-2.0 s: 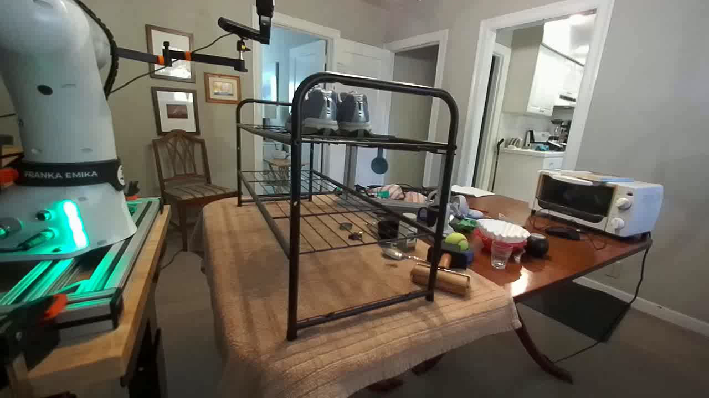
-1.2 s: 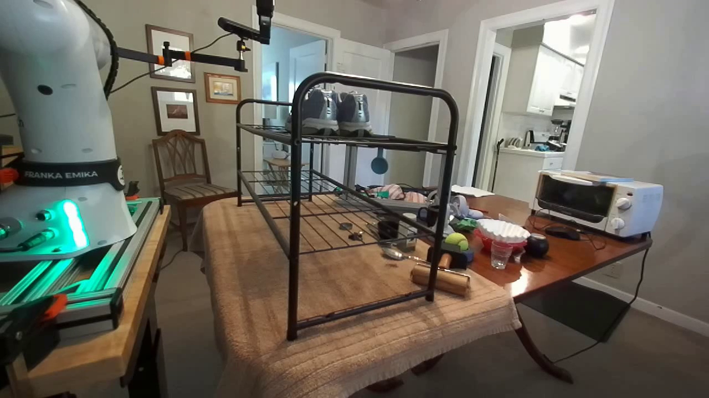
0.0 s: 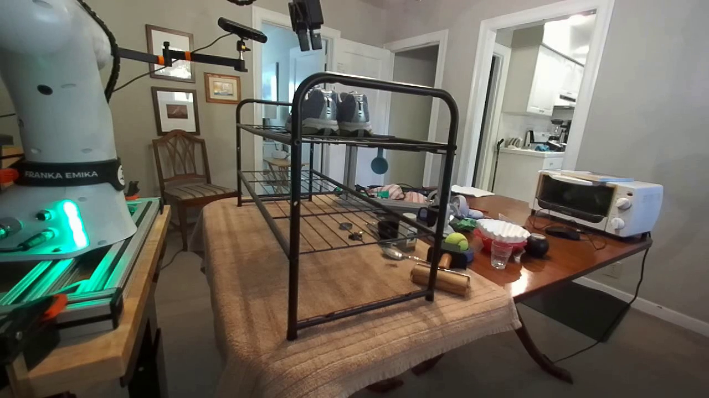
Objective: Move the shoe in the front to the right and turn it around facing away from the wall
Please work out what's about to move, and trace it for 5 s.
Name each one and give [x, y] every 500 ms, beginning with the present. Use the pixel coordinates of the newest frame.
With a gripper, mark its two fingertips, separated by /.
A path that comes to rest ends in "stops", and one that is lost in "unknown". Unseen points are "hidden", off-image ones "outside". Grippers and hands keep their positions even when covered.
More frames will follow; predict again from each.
gray and blue sneaker: [316, 113] [316, 113] [316, 113] [316, 113] [316, 113] [313, 105] [307, 93] [310, 91] [315, 92] [322, 98] [333, 108]
gripper: [318, 51]/[306, 53] [317, 75]/[301, 75] [320, 88]/[302, 87] [320, 98]/[302, 95] [316, 106]/[308, 104] [313, 102]/[310, 101] [305, 87]/[301, 86] [306, 80]/[302, 79] [303, 81]/[297, 80] [310, 89]/[303, 88] [328, 94]/[319, 94]

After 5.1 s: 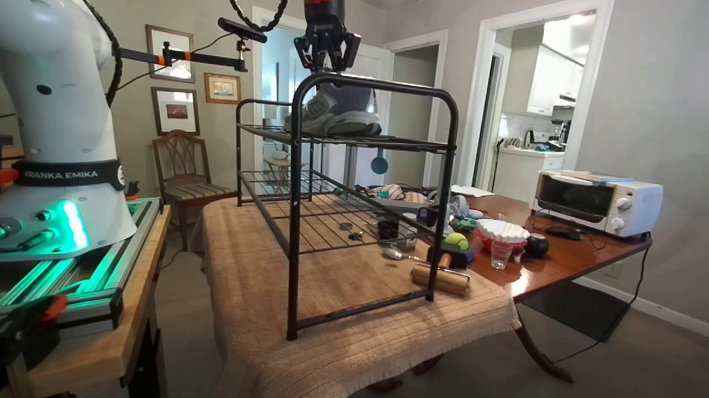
gripper: [335, 93]/[321, 93] [345, 79]/[321, 83] [340, 66]/[329, 72] [334, 66]/[341, 73] [337, 78]/[359, 80] [338, 89]/[368, 89] [337, 103]/[364, 104] [347, 104]/[357, 105] [353, 100]/[353, 100] [357, 88]/[353, 88] [357, 89]/[351, 89]

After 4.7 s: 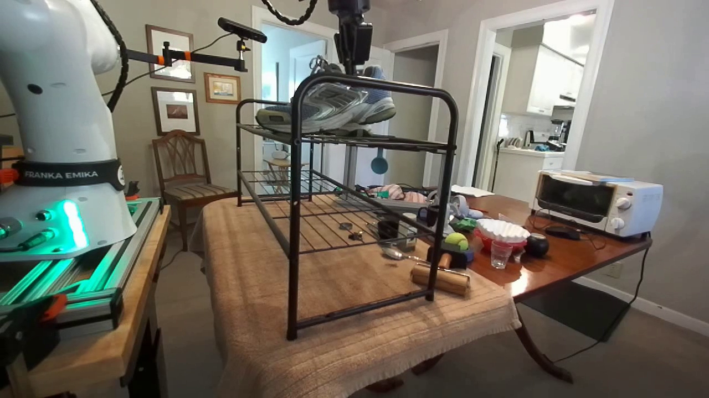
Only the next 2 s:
gripper: [358, 88]/[352, 88] [360, 88]/[348, 88] [364, 68]/[344, 70] [346, 40]/[331, 47] [326, 22]/[314, 33]

